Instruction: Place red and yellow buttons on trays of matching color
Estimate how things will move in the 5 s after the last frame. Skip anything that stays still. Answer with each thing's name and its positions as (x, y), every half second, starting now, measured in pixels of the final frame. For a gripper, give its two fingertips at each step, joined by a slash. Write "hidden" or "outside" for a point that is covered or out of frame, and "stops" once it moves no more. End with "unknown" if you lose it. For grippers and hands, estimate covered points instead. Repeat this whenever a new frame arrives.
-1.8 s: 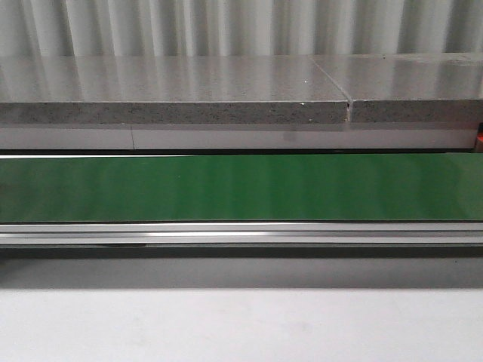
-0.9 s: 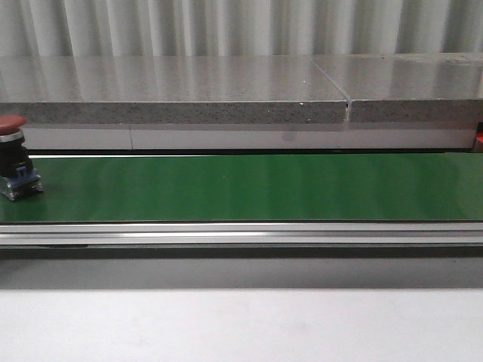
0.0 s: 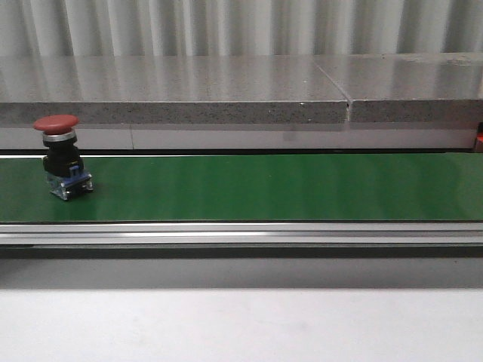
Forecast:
red push button: (64, 158) (92, 157) (121, 157) (151, 156) (181, 156) (209, 156) (233, 155) (262, 155) (291, 155) (323, 155) (354, 155)
yellow push button: hidden hidden hidden hidden hidden hidden hidden hidden (4, 168) (21, 159) (47, 159)

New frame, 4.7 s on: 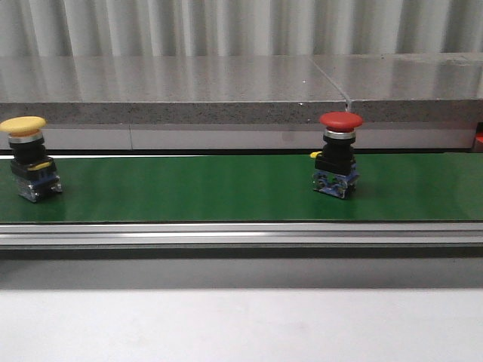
red push button: (337, 155) (368, 155) (398, 155) (424, 130) hidden hidden hidden hidden hidden hidden hidden
yellow push button: (32, 159) (60, 158) (91, 158) (119, 158) (151, 158) (181, 157) (210, 157) (238, 157) (265, 156) (294, 156) (325, 156)
robot's right gripper: outside (457, 118)/outside (381, 128)/(430, 129) (403, 112)/(430, 114) outside outside outside outside outside outside (415, 118)/(455, 115)

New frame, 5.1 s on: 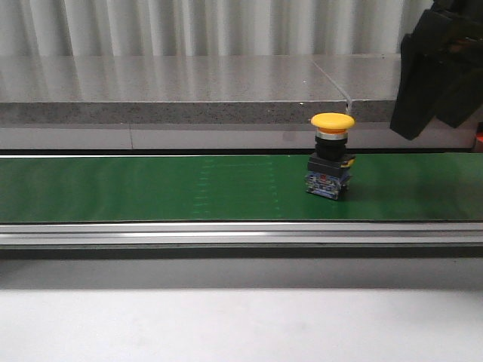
yellow push button: (331, 156) (362, 156) (392, 155) (436, 145) (478, 130) hidden hidden hidden hidden hidden hidden
robot's right gripper: (408, 122)/(446, 118) (373, 113)/(410, 107) (370, 148)/(404, 136) (392, 153)/(412, 147) outside outside outside outside outside outside outside

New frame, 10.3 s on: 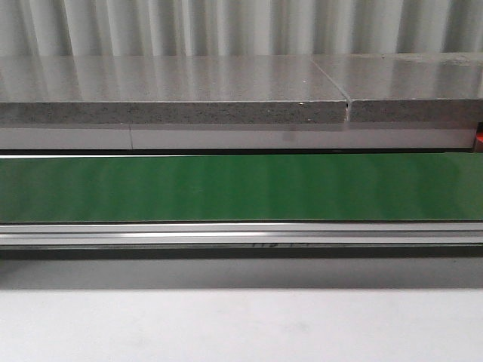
red push button: hidden hidden hidden hidden hidden hidden hidden hidden hidden (22, 157) (50, 156)

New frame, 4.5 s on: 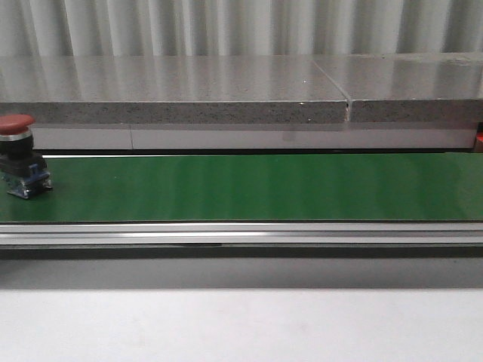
red push button: (22, 157) (50, 156) (81, 156) (111, 156) (141, 155) (171, 155) (200, 155) (230, 155) (260, 155) (291, 154) (320, 154)
yellow push button: hidden hidden hidden hidden hidden hidden hidden hidden hidden (14, 158) (37, 157)

